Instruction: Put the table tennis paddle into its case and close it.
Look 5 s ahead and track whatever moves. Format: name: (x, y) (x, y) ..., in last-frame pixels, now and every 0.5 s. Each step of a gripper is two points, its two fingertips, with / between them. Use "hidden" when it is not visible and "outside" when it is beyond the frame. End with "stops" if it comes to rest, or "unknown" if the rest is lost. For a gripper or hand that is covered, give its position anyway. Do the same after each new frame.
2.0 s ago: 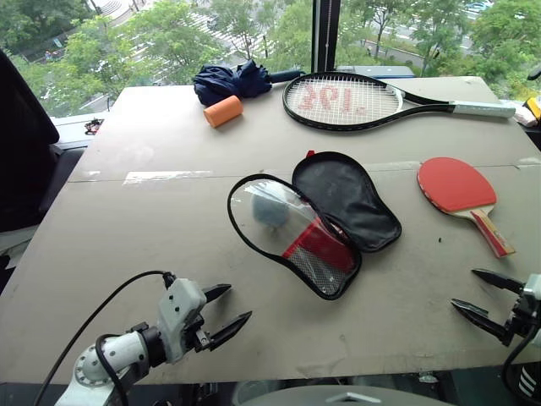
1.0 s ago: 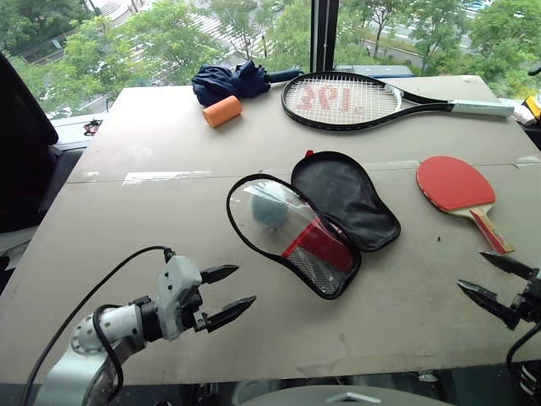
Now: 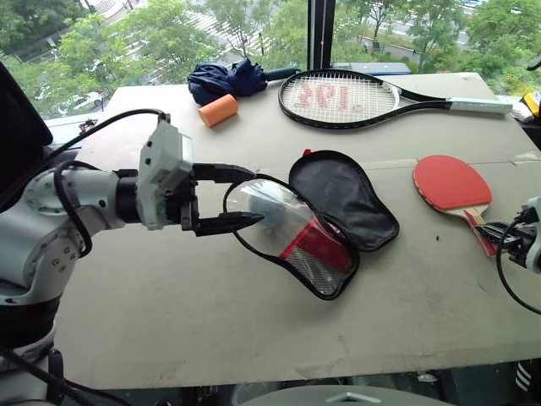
red table tennis paddle: (459, 195) (456, 195) (447, 188) (398, 162) (313, 186) (332, 181) (330, 187) (332, 187) (338, 189) stops
red and black paddle case: (313, 221) (309, 221) (306, 220) (302, 220) (302, 218) (299, 218) (299, 218) (302, 218) (309, 217) (344, 196) (344, 196)
blue-grey plush zipper charm: (269, 207) (264, 209) (261, 209) (257, 211) (260, 207) (256, 207) (256, 207) (259, 206) (266, 203) (275, 199) (273, 195)
left gripper: (256, 176)/(265, 217) (257, 171)/(266, 211) (254, 170)/(263, 211) (247, 168)/(257, 206) (238, 175)/(249, 210) (238, 174)/(250, 210) (239, 173)/(251, 209) (244, 197)/(257, 230) (256, 239)/(270, 266) (334, 114)/(358, 138) (296, 173)/(309, 206)
right gripper: (485, 224)/(474, 228) (482, 223)/(464, 231) (471, 221)/(459, 227) (428, 198)/(420, 202) (341, 217)/(333, 222) (356, 211)/(347, 215) (351, 217)/(341, 222) (382, 207)/(358, 228) (441, 218)/(422, 254) (451, 206)/(428, 241) (412, 178)/(385, 203)

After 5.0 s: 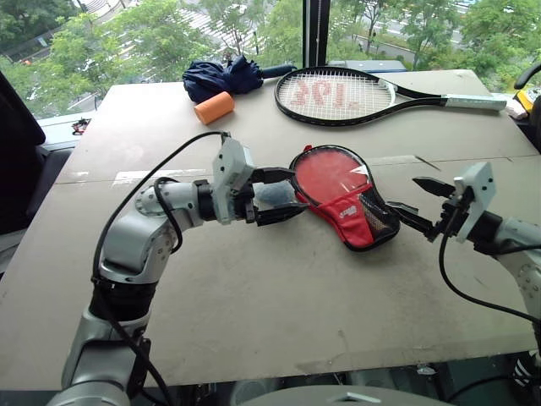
red table tennis paddle: (338, 189) (338, 189) (337, 191) (341, 208) (336, 231) (335, 241) stops
red and black paddle case: (344, 196) (343, 197) (342, 199) (344, 217) (337, 242) (335, 252) stops
blue-grey plush zipper charm: (273, 195) (272, 195) (270, 195) (270, 194) (272, 192) (273, 191) (275, 191) (278, 191) (280, 185) (304, 161) (360, 156)
left gripper: (296, 173)/(309, 206) (269, 171)/(280, 209) (268, 173)/(279, 213) (270, 176)/(281, 217) (273, 181)/(284, 221) (263, 184)/(274, 219) (251, 179)/(265, 206) (263, 178)/(273, 195) (277, 181)/(281, 186) (304, 158)/(306, 163) (363, 156)/(365, 161)
right gripper: (412, 178)/(385, 203) (371, 192)/(362, 197) (367, 196)/(362, 200) (370, 216)/(365, 220) (364, 245)/(360, 248) (364, 243)/(357, 251) (350, 224)/(336, 246) (341, 222)/(322, 254) (339, 222)/(320, 254) (337, 222)/(317, 254) (336, 222)/(315, 254)

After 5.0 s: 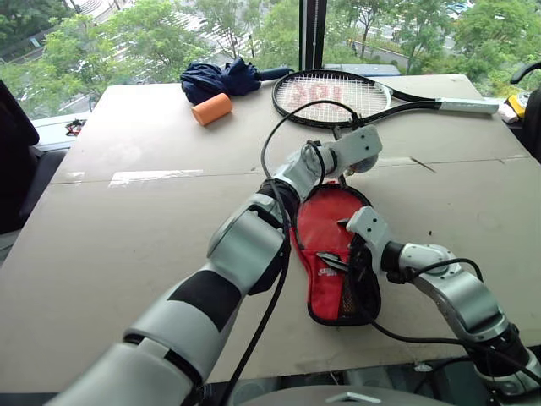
red table tennis paddle: (335, 241) (352, 250) (347, 252) (347, 252) (347, 252) (349, 252) (356, 253) stops
red and black paddle case: (335, 252) (350, 261) (347, 263) (347, 263) (347, 263) (348, 263) (354, 264) stops
blue-grey plush zipper charm: (360, 156) (424, 178) (391, 180) (389, 179) (388, 180) (398, 177) (428, 191) (439, 257) (413, 332) (408, 340) (411, 330)
left gripper: (363, 156)/(365, 161) (418, 175)/(420, 181) (422, 133)/(434, 168) (363, 177)/(368, 209) (361, 206)/(360, 238) (366, 211)/(365, 243) (370, 211)/(371, 243) (370, 212)/(372, 245) (367, 215)/(369, 247) (361, 214)/(367, 246) (292, 220)/(305, 249)
right gripper: (336, 222)/(315, 254) (330, 223)/(310, 256) (326, 225)/(306, 258) (382, 201)/(358, 229) (392, 175)/(369, 197) (391, 178)/(385, 185) (431, 187)/(427, 192) (444, 250)/(440, 257) (420, 331)/(415, 343) (413, 305)/(404, 345) (448, 248)/(427, 280)

